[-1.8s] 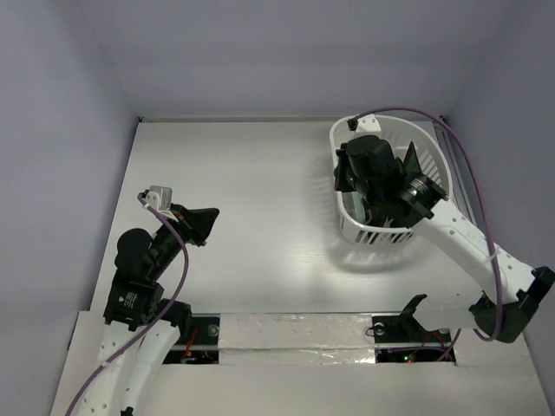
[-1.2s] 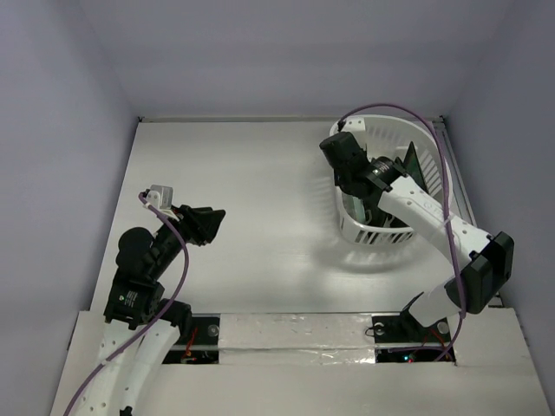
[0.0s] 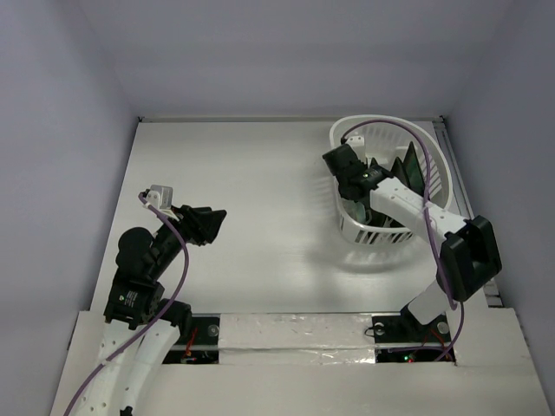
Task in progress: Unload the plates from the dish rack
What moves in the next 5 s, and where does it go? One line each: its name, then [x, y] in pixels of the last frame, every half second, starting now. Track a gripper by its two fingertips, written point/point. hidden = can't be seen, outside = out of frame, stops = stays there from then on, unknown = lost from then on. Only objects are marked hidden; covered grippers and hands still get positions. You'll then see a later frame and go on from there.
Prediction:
pale green rectangular plate: [357, 195] [357, 195] [357, 196] [358, 196] [359, 195] [358, 194] [349, 193] [354, 185] [355, 178] [357, 160] [293, 175]
right gripper: [348, 192]/[365, 191] [350, 193]/[363, 191] [352, 193]/[360, 192] [353, 193]/[360, 192] [354, 193]/[361, 191] [353, 192]/[360, 191] [345, 191]/[352, 188] [349, 181]/[356, 179] [353, 175]/[360, 173] [364, 161]/[368, 163] [305, 169]/[309, 174]

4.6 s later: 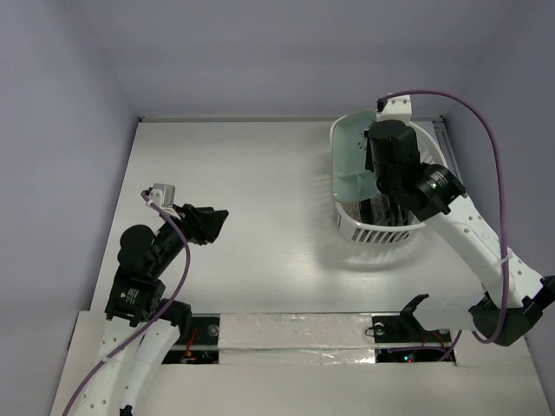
pale green rectangular plate: [357, 156] [278, 180] [218, 204] [207, 203] stops
left gripper: [212, 208]/[229, 211] [199, 203]/[216, 205] [192, 203]/[208, 204] [191, 204]/[208, 205] stops
right gripper: [366, 158]/[370, 161] [290, 172]/[294, 177] [231, 192]/[235, 197] [221, 194]/[225, 199] [217, 188]/[223, 197] [222, 176]/[227, 185] [330, 161]/[332, 182] [344, 190]/[369, 186] [357, 190]/[370, 187] [359, 187]/[369, 185] [362, 184]/[369, 183]

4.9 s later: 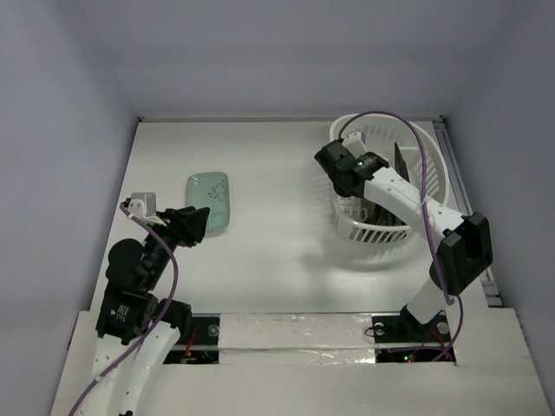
black floral square plate: [369, 191] [369, 188] [370, 183] [373, 170] [321, 159] [265, 203] [265, 211] stops
right gripper: [362, 185]/[369, 184] [363, 181]/[370, 179] [367, 175]/[373, 174] [376, 164]/[382, 165] [347, 159]/[352, 163] [288, 188]/[292, 193] [283, 196]/[288, 201] [281, 198]/[287, 204] [280, 200]/[286, 207] [278, 202]/[285, 209] [276, 205]/[284, 213]

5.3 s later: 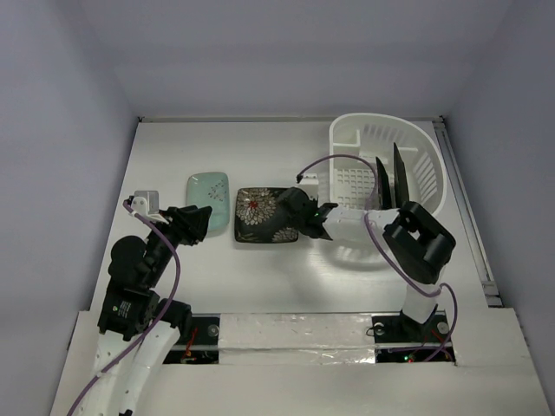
black floral square plate: [385, 194] [385, 194] [385, 194] [385, 194] [386, 194] [388, 191] [386, 190] [381, 187] [378, 179] [355, 168] [296, 177]
white plastic dish rack: [386, 178] [386, 178] [386, 178] [386, 178] [386, 178] [386, 178] [383, 177] [378, 175] stops
right gripper: [275, 208]/[284, 217] [311, 199]/[324, 207] [350, 190]/[368, 193] [375, 185]/[393, 184] [378, 182]/[391, 181] [382, 180]/[389, 179] [380, 180]/[386, 178] [377, 177]/[384, 176] [378, 171]/[384, 171] [366, 163]/[371, 166] [320, 170]/[326, 177]

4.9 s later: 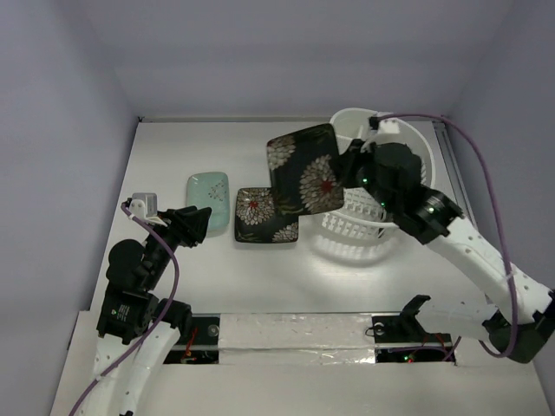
black floral square plate: [305, 170] [262, 205] [259, 206] [260, 206] [260, 207] [260, 208] [263, 211] [266, 215] stops
right gripper: [330, 164]/[336, 171] [282, 195]/[287, 201] [279, 198]/[285, 204] [280, 198]/[285, 205] [280, 200]/[285, 206] [281, 201]/[286, 207] [282, 204]/[287, 210] [281, 207]/[287, 215] [280, 199]/[287, 213] [281, 188]/[290, 204] [350, 165]/[359, 180]

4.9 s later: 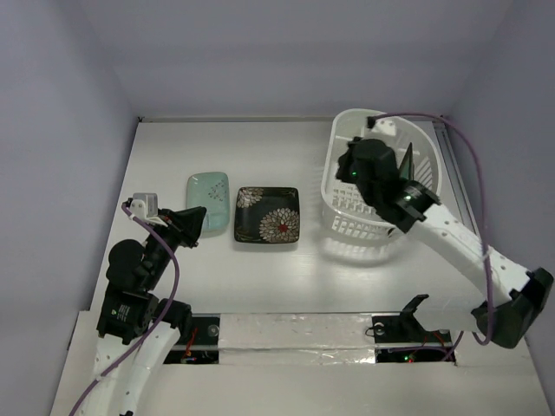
teal square plate with brown rim: [401, 186] [401, 186] [403, 186] [405, 186] [406, 189] [413, 186] [421, 151] [320, 156] [255, 209] [256, 206] [264, 206]
right gripper: [339, 159]/[338, 179] [381, 179]/[416, 185] [396, 181]/[413, 182] [401, 179]/[410, 181] [402, 182]/[408, 183] [409, 180]/[416, 182] [431, 156]/[436, 161] [347, 164]/[354, 172] [280, 209]/[288, 216] [279, 211]/[286, 219] [285, 212]/[291, 220]

